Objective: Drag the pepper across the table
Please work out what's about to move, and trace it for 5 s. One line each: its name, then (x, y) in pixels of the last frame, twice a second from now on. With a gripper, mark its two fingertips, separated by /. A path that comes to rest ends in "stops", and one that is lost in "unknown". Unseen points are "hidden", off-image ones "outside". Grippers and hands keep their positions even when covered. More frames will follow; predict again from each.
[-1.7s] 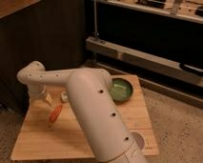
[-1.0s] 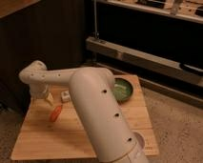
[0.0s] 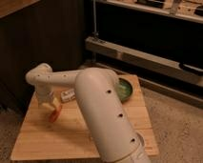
red pepper: (56, 114) (56, 114) (56, 115) (56, 115) (56, 115) (56, 115) (56, 115) (55, 114) (50, 110) (45, 106) (48, 109)
robot's right gripper: (56, 111)/(38, 109) (60, 112)/(43, 110) (64, 115)/(49, 112) (58, 113)/(50, 111) (55, 113)/(54, 112) (55, 112)/(53, 112) (55, 112)/(54, 112) (53, 112)/(52, 112) (45, 105)/(43, 105) (44, 103)/(42, 103) (45, 109)/(44, 109)

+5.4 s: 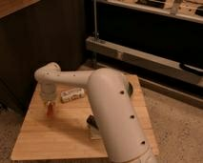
red pepper: (50, 110) (56, 112) (58, 112) (59, 112) (61, 112) (62, 112) (64, 113) (63, 114) (62, 115) (61, 116) (60, 118)
white printed packet: (73, 95) (73, 95) (74, 95) (75, 96) (77, 96) (78, 96) stops
robot's right gripper: (48, 108)/(47, 108) (54, 109)/(53, 109) (59, 108)/(58, 108) (60, 106)/(59, 106) (63, 107)/(62, 106) (66, 108)/(62, 108) (64, 109)/(60, 108) (62, 110)/(58, 110) (60, 111)/(56, 111) (59, 113)/(55, 112) (58, 114)/(54, 114)

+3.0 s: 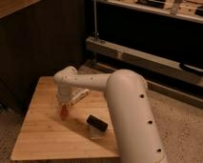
red pepper: (64, 113) (63, 114) (62, 115) (61, 116) (60, 118) (59, 119) (58, 120) (57, 121) (55, 122) (54, 124) (53, 125)
robot's right gripper: (64, 109)/(60, 108) (62, 110)/(58, 110) (60, 111)/(56, 111) (59, 113)/(55, 112) (58, 114)/(54, 114) (57, 115)/(53, 115) (57, 116)/(53, 116) (57, 117)/(53, 117) (57, 119)/(52, 118) (61, 121)/(51, 120) (58, 122)/(47, 121)

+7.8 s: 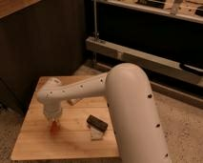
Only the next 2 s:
red pepper: (54, 128) (53, 129) (54, 130) (55, 131) (54, 136)
robot's right gripper: (58, 124)/(47, 124) (57, 125)/(46, 125) (56, 125)/(48, 125) (54, 126)/(52, 126) (52, 132)/(50, 132)

